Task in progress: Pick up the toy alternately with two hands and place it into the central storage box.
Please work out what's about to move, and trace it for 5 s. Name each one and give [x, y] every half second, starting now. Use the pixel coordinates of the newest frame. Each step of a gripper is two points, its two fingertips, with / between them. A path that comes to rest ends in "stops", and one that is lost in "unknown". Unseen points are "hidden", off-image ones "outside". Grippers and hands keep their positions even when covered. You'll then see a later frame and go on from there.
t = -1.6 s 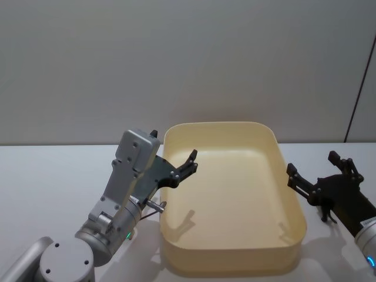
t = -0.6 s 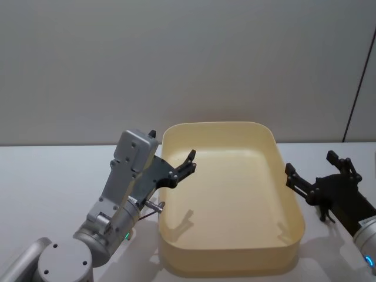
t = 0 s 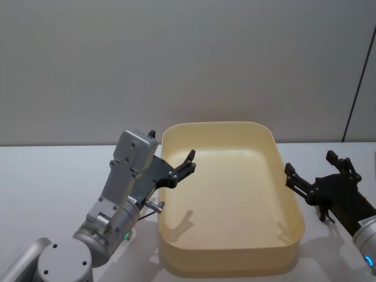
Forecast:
orange toy tiger: hidden hidden hidden [360, 220] [360, 220] [360, 220] [360, 219] [359, 217] [358, 204] [357, 163] [313, 156]
robot's right gripper: [288, 165]/[328, 152] [288, 165]/[328, 152] [309, 175]/[348, 163] [326, 201]/[366, 190] [344, 216]/outside [353, 226]/outside [342, 223]/outside [345, 220]/[363, 216] [348, 211]/[358, 210] [346, 169]/[357, 167] [314, 147]/[324, 145]

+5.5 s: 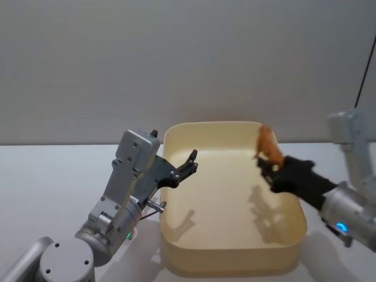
orange toy tiger: [269, 149] [235, 202] stops
black toy panther: hidden hidden hidden [322, 199] [322, 199] [322, 199] [322, 199] [322, 199] [322, 199] [325, 186] [333, 155]
robot's right gripper: [260, 157]/[268, 153] [219, 173]/[239, 162] [233, 164]/[263, 150] [287, 150]/[320, 140] [309, 172]/[344, 163] [329, 193]/[365, 184] [316, 197]/[351, 189] [307, 196]/[341, 188] [308, 194]/[333, 189] [317, 191]/[328, 189] [331, 159]/[342, 156]

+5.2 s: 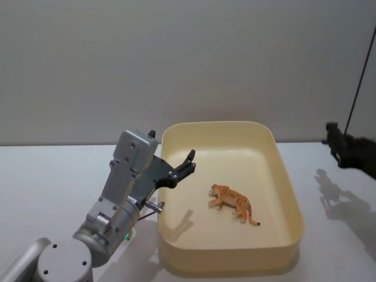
black toy panther: [336, 143] [305, 134] [271, 154] [265, 189] stops
robot's left gripper: [151, 134]/[189, 152] [151, 134]/[189, 152] [151, 134]/[189, 152] [151, 134]/[189, 152] [151, 134]/[189, 152] [149, 136]/[186, 154] [115, 154]/[154, 168] [87, 182]/[128, 193] [99, 197]/[137, 210] [98, 205]/[135, 218] [99, 206]/[136, 217]
robot's right gripper: [332, 140]/[343, 137] [308, 122]/[319, 117] [263, 136]/[272, 131] [234, 153]/[253, 141] [240, 152]/[267, 135] [263, 143]/[292, 127] [270, 140]/[300, 125] [272, 140]/[302, 124] stops

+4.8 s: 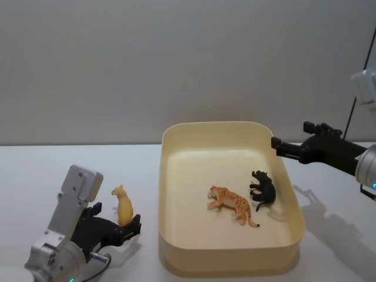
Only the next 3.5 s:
yellow toy animal: [124, 211] [124, 210] [124, 208] [127, 198] [134, 171] [140, 143] [165, 143] [190, 181]
robot's left gripper: [97, 207]/[134, 219] [103, 205]/[137, 216] [113, 207]/[132, 213] [118, 198]/[130, 202] [126, 170]/[137, 177] [133, 142]/[143, 150] [162, 132]/[169, 141] [186, 124]/[195, 136]

